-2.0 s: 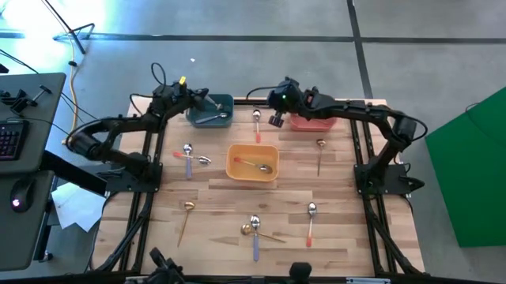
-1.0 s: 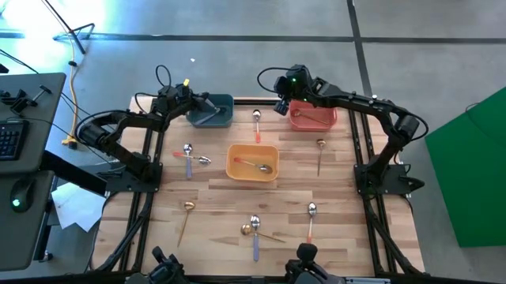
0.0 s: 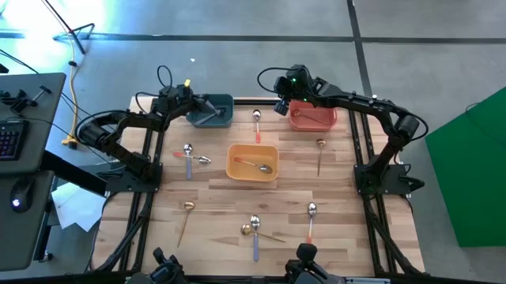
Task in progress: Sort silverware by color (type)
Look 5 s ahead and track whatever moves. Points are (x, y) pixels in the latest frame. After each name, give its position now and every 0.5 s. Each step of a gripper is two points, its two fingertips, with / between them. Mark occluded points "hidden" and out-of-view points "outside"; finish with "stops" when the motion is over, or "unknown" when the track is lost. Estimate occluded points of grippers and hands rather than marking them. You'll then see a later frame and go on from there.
blue-handled spoon: (212, 106) (214, 116) stops
robot's left gripper: (209, 95)/(209, 96) (208, 96)/(210, 96) (203, 90)/(207, 92) (204, 91)/(206, 93) (212, 99)/(212, 99) (217, 107)/(217, 107) (216, 109)/(216, 109) (220, 115)/(220, 115) (229, 133)/(229, 133) (232, 141)/(232, 141) (233, 144)/(233, 144)
robot's right gripper: (276, 90)/(276, 90) (275, 90)/(275, 90) (275, 90)/(275, 90) (268, 92)/(268, 92) (263, 103)/(263, 103) (276, 126)/(276, 126) (305, 153)/(305, 153) (293, 175)/(293, 174) (282, 216)/(284, 208) (264, 237)/(265, 229) (262, 236)/(263, 233)

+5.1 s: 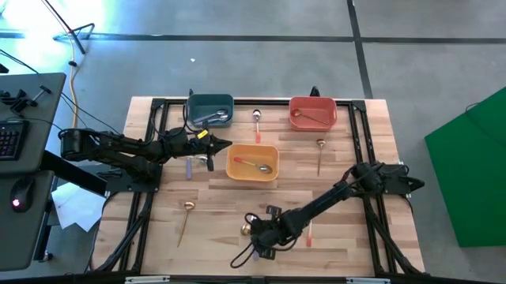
gold spoon: (260, 234) (277, 188) (293, 142) (302, 128) (311, 114) (312, 113) (311, 116) stops
robot's left gripper: (233, 143)/(233, 143) (233, 142)/(233, 142) (232, 141)/(232, 141) (232, 139)/(232, 139) (230, 133)/(230, 133) (233, 136)/(233, 136) (233, 139)/(233, 139) (232, 146)/(232, 146) (217, 153)/(217, 155) (201, 152)/(201, 159) (194, 154)/(194, 160)
robot's right gripper: (264, 234)/(264, 233) (263, 218)/(263, 218) (296, 141)/(296, 141) (316, 105)/(316, 105) (309, 109)/(309, 109) (309, 114)/(309, 114) (308, 113)/(309, 110) (286, 109)/(286, 109) (294, 122)/(294, 122) (297, 129)/(297, 129) (296, 130)/(296, 130)

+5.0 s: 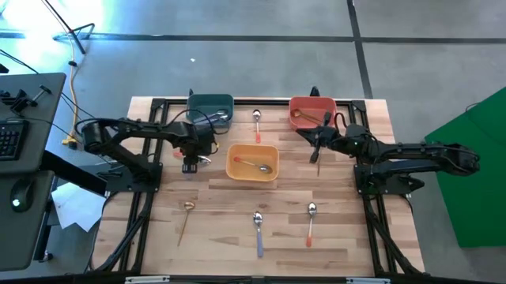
red-handled spoon: (193, 158) (198, 151) (220, 147) (246, 160) (255, 165) (256, 165) (254, 166) stops
robot's left gripper: (194, 154)/(194, 160) (198, 153)/(198, 154) (217, 141)/(217, 142) (248, 161)/(248, 161) (256, 167)/(256, 167) (258, 163)/(258, 164) (258, 162)/(257, 166) (255, 148)/(255, 151) (243, 150)/(243, 150) (231, 152)/(231, 153) (227, 154)/(227, 154)
robot's right gripper: (296, 130)/(296, 130) (296, 130)/(296, 130) (296, 130)/(296, 130) (296, 130)/(296, 130) (296, 131)/(296, 131) (296, 131)/(296, 131) (296, 131)/(296, 131) (296, 131)/(296, 131) (296, 132)/(296, 132) (297, 135)/(297, 135) (302, 163)/(302, 163)

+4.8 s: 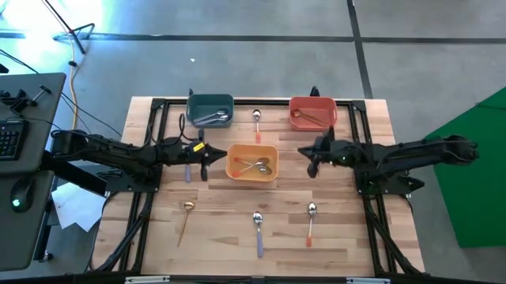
red-handled spoon: (311, 224) (311, 224) (311, 224) (311, 224) (304, 214) (283, 186) (259, 157) (257, 161) stops
robot's left gripper: (227, 153)/(228, 154) (227, 152)/(227, 153) (227, 148)/(227, 149) (227, 155)/(227, 156) (227, 153)/(227, 154) (222, 140)/(222, 140) (215, 128)/(215, 129) (215, 130)/(215, 130) (214, 128)/(214, 129) (214, 131)/(214, 131) (212, 133)/(212, 133)
robot's right gripper: (298, 149)/(298, 149) (310, 183)/(310, 182) (309, 216)/(316, 214) (307, 218)/(314, 217) (307, 217)/(308, 217) (275, 178)/(275, 177) (251, 155)/(251, 154) (251, 161)/(251, 161) (250, 166)/(250, 163) (240, 158)/(240, 158) (241, 147)/(241, 147)

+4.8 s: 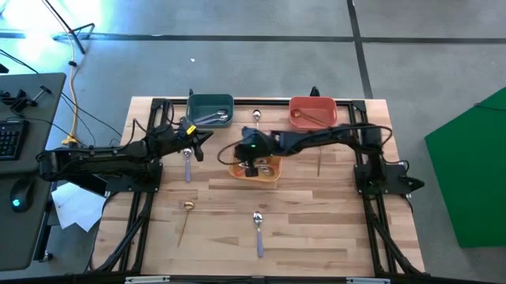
blue-handled spoon: (187, 163) (187, 163) (187, 163) (187, 163) (187, 163) (192, 154) (200, 140) (204, 120) (210, 113) stops
robot's left gripper: (213, 132)/(213, 132) (206, 133)/(206, 133) (196, 146)/(198, 148) (182, 152)/(188, 156) (185, 157)/(192, 160) (189, 158)/(190, 158) (205, 141)/(205, 141) (213, 107)/(213, 107) (215, 112)/(215, 112) stops
robot's right gripper: (235, 155)/(235, 155) (265, 122)/(265, 122) (301, 109)/(301, 109) (301, 116)/(301, 116) (301, 118)/(301, 118) (301, 118)/(301, 118) (300, 120)/(300, 120) (298, 126)/(298, 126) (297, 128)/(297, 128) stops

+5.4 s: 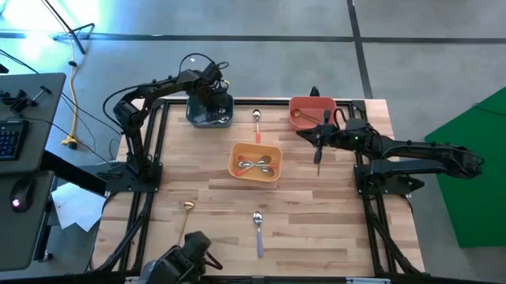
gold spoon: (319, 155) (319, 155) (319, 155) (319, 155) (319, 150) (315, 128) (313, 115) (311, 116) stops
robot's left gripper: (218, 109)/(218, 111) (221, 100)/(221, 101) (223, 113)/(224, 114) (224, 128)/(225, 129) (226, 134)/(226, 135) (228, 142)/(228, 143) (228, 143)/(228, 144) (228, 144)/(228, 145) (231, 147)/(231, 148) (225, 138)/(225, 139) (230, 135)/(231, 136)
robot's right gripper: (297, 132)/(297, 132) (303, 135)/(303, 135) (318, 146)/(322, 144) (318, 152)/(323, 151) (319, 150)/(319, 150) (311, 130)/(311, 130) (308, 109)/(308, 108) (303, 113)/(304, 113) (300, 115)/(301, 112) (285, 166)/(285, 166) (276, 180)/(276, 180)

